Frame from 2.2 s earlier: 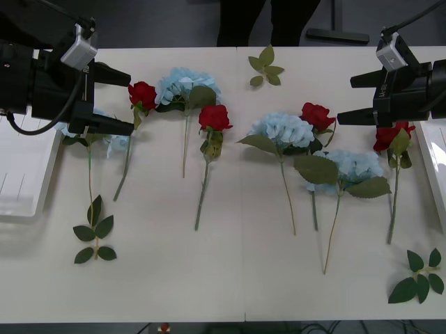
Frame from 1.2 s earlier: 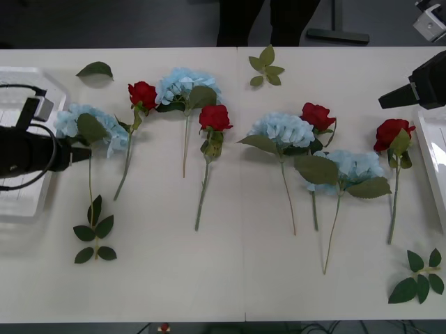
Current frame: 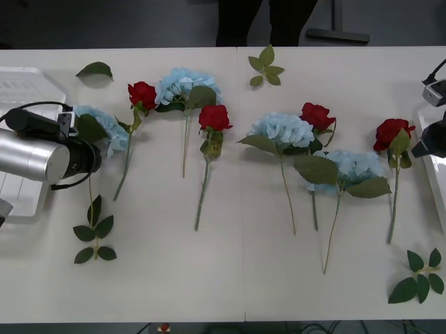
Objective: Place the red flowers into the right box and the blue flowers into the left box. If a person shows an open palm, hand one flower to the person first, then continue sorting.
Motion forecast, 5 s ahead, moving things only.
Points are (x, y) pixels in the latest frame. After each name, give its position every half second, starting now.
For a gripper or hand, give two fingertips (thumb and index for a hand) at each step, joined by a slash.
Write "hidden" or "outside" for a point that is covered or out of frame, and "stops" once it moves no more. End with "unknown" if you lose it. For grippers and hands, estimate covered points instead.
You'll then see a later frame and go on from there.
blue hydrangea: (91, 138) (89, 135) (44, 74) hidden hidden hidden (3, 195) (3, 195) hidden hidden hidden
red rose: (394, 153) (394, 153) (394, 153) (394, 153) (410, 109) (428, 53) (440, 19) hidden hidden hidden hidden
robot's left gripper: (99, 159)/(73, 161) (89, 162)/(88, 162) (65, 97)/(65, 97) outside outside outside outside (99, 100)/(68, 93) (147, 119)/(118, 111) (144, 120)/(115, 112) (150, 134)/(126, 125)
robot's right gripper: (419, 151)/outside (409, 169)/outside (391, 182)/(428, 171) (390, 192)/(413, 186) (399, 189)/(400, 189) (403, 137)/(403, 137) outside outside outside outside outside

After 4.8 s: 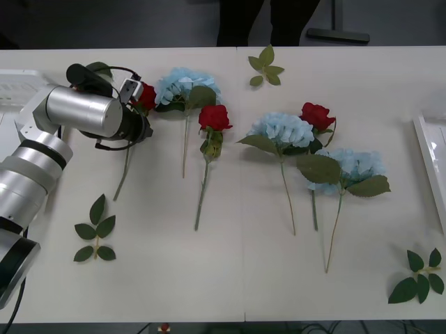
red rose: (134, 118) (135, 118) (134, 104) (137, 69) (176, 50) (228, 52) (241, 52) (254, 52) (259, 52) stops
human hand: outside outside outside outside outside outside outside (240, 0)/(255, 19) (239, 0)/(253, 20) (235, 0)/(248, 19) (232, 0)/(246, 19)
robot's left gripper: (150, 131)/(122, 122) (140, 131)/(131, 128) (141, 128)/(140, 128) (118, 86)/(117, 86) (185, 73)/(184, 73) (252, 46)/(252, 46) (268, 36)/(268, 36) stops
robot's right gripper: outside outside outside outside outside (418, 169)/outside (394, 198)/(441, 190) (365, 222)/(408, 213) (333, 222)/(373, 214) (323, 215)/(362, 211) (316, 218)/(344, 217)

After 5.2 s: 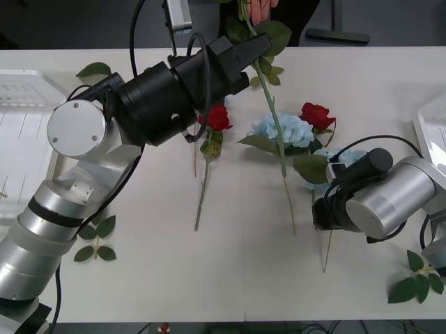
blue hydrangea: (340, 181) (325, 177) (348, 133) (356, 68) (285, 19) (222, 25) hidden hidden hidden hidden hidden
human hand: (232, 0)/(245, 19) (233, 0)/(247, 22) (234, 0)/(249, 23) (234, 0)/(248, 22) (229, 0)/(240, 20) (222, 0)/(231, 18) outside outside outside outside outside
robot's right gripper: (321, 218)/(336, 217) (328, 215)/(329, 215) (347, 175)/(347, 175) (364, 127)/(364, 127) (278, 13)/(279, 13) outside outside outside outside outside outside

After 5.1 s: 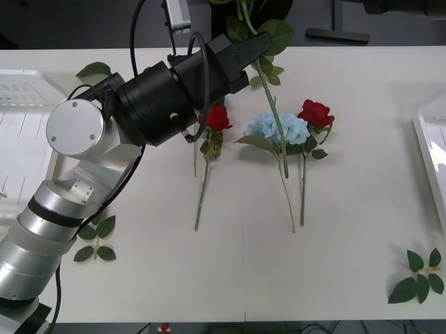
robot's left gripper: (267, 35)/(267, 35) (267, 35)/(267, 35) (267, 35)/(267, 35) (267, 35)/(267, 35) (267, 35)/(267, 35) (267, 35)/(267, 35) (275, 42)/(258, 48) (182, 88)/(166, 76) (147, 116)/(118, 107) (196, 115)/(161, 109) (200, 126)/(168, 119)
robot's right gripper: outside (354, 76)/(375, 64) (324, 153)/(328, 139) (281, 170)/(278, 155) (262, 155)/(258, 145) (260, 149)/(260, 149) (260, 148)/(260, 148) (328, 110)/(328, 109) outside outside outside

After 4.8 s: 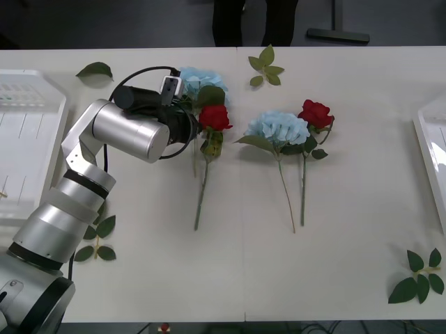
blue hydrangea: (194, 97) (194, 98) (194, 98) (197, 98) (182, 108) (166, 118) (162, 121) (161, 121) (160, 121) (155, 97) (36, 38)
red rose: (212, 141) (218, 141) (223, 141) (223, 143) (217, 149) (212, 155) (210, 159) stops
robot's left gripper: (200, 126)/(167, 120) (210, 129)/(178, 121) (209, 137)/(185, 128) (196, 131)/(195, 131) (176, 138)/(176, 138) (152, 163)/(140, 159) (165, 154)/(132, 145) (169, 153)/(137, 145) (156, 152)/(150, 150) (153, 132)/(153, 132) (42, 79)/(42, 79)
robot's right gripper: outside outside outside outside outside outside outside outside (401, 157)/(442, 145) (342, 149)/(384, 144) (318, 154)/(358, 150)

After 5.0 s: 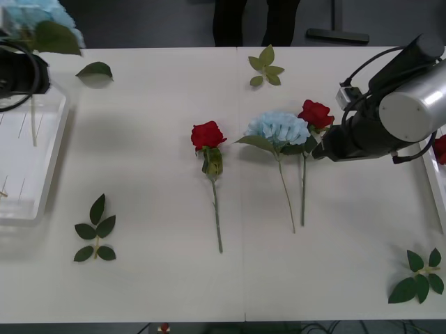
blue hydrangea: (36, 38) hidden hidden (15, 124) (16, 126) (18, 130) stops
red rose: (312, 136) (312, 136) (313, 136) (314, 135) (315, 134) (316, 134) (316, 132) (339, 107) (413, 49) hidden hidden
robot's left gripper: (42, 79)/(42, 79) outside outside outside outside (81, 111)/(44, 100) (195, 159)/(163, 148) (218, 158)/(183, 155) (213, 161)/(191, 159) (201, 160)/(201, 160) (202, 160)/(201, 160)
robot's right gripper: (318, 154)/(358, 150) (296, 150)/(333, 148) (292, 146)/(328, 144) (302, 146)/(338, 143) (305, 149)/(340, 144) (306, 156)/(332, 151) (317, 155)/(317, 154) (326, 128)/(327, 128) (435, 71)/(436, 71) outside outside

